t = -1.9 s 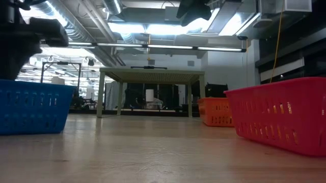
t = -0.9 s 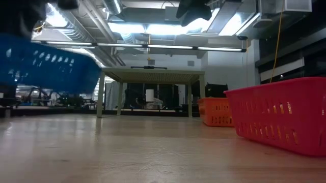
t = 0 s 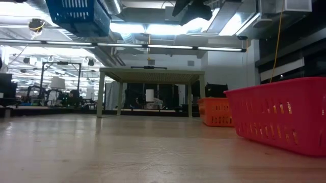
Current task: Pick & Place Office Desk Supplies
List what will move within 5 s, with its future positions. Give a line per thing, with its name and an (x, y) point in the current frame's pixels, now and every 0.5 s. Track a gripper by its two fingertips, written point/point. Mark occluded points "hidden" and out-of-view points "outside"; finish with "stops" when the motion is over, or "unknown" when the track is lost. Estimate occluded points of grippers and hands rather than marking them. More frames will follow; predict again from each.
blue plastic basket: (79, 12) (99, 30) (118, 44) (127, 54) (126, 60) stops
robot's left gripper: (65, 12)/(65, 12) (87, 27)/(87, 27) (108, 43)/(108, 43) (117, 56)/(117, 56) (115, 60)/(115, 60) (114, 60)/(114, 60) (115, 60)/(115, 60) (116, 65)/(116, 64) (114, 64)/(114, 64) stops

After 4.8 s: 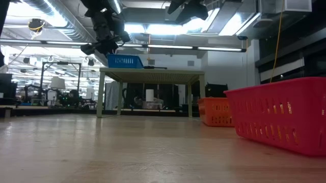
robot's left gripper: (113, 64)/(114, 64) (113, 64)/(114, 63) (111, 65)/(116, 63) (107, 63)/(117, 59) (119, 8)/(126, 0) outside (174, 26)/(182, 17) (192, 77)/(207, 72) (226, 60)/(241, 48) (226, 61)/(240, 50) (245, 90)/(260, 78)
robot's right gripper: (168, 14)/(175, 23) (168, 14)/(175, 23) (168, 14)/(175, 23) (168, 14)/(175, 23) (164, 10)/(170, 20) outside outside outside outside outside outside

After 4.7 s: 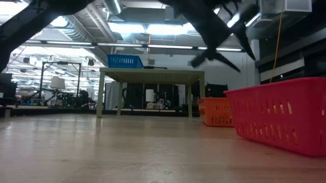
orange plastic basket: (232, 112) (232, 112) (232, 112) (232, 112) (232, 112) (232, 112) (232, 112) (232, 112) (232, 112) (226, 93) (200, 28)
robot's left gripper: (235, 68)/(247, 57) (240, 91)/(255, 79) (235, 94)/(250, 83) (243, 8)/outside outside outside (89, 1)/outside (88, 18)/(89, 2) (87, 23)/(88, 7) stops
robot's right gripper: outside outside outside outside outside (220, 41)/(230, 48) (246, 75)/(261, 77) (238, 98)/(253, 100) (239, 109)/(249, 110) (245, 106)/(246, 107) (214, 25)/(214, 26)

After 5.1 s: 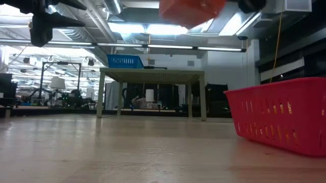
orange plastic basket: (193, 8) (188, 40) (168, 62) (167, 61) (169, 60) (161, 61) (162, 61) (160, 60) (158, 60) (156, 61) (155, 61)
robot's left gripper: (87, 23)/(89, 8) outside outside outside outside outside outside outside stops
robot's right gripper: (207, 12)/(207, 13) (198, 37)/(199, 37) (178, 62)/(178, 62) (177, 59)/(178, 60) (182, 62)/(183, 63) (175, 68)/(175, 68) (176, 63)/(176, 63) (174, 61)/(175, 62) (171, 60)/(171, 61) (168, 64)/(169, 64) (168, 64)/(169, 64)

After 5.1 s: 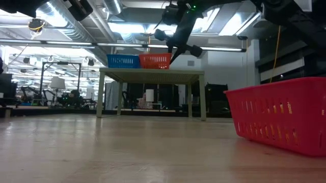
robot's left gripper: outside outside outside (131, 5)/outside outside outside outside outside outside outside outside
robot's right gripper: (167, 63)/(169, 64) (166, 63)/(171, 65) (172, 27)/(178, 32) outside outside (273, 52)/(256, 57) (273, 82)/(255, 86) (278, 93)/(261, 97) (282, 89)/(268, 96) (272, 89)/(263, 97) (262, 90)/(257, 97)

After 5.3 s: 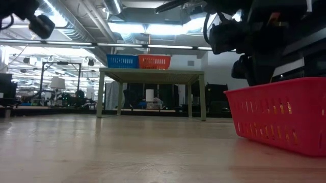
red plastic basket: (287, 116) (286, 116) (278, 115) (252, 93) (206, 38) (181, 8) (187, 25) (191, 51) (189, 62) stops
robot's left gripper: outside (45, 4)/outside (46, 24)/(39, 18) (50, 18)/(42, 12) (77, 34)/(74, 30) (81, 37)/(79, 34) stops
robot's right gripper: (261, 90)/(255, 97) (292, 121)/(279, 125) (258, 125)/(258, 125) (238, 123)/(238, 123) (205, 61)/(205, 61) (185, 17)/(185, 17) (196, 36)/(196, 36) (200, 64)/(200, 64) (196, 72)/(196, 72) stops

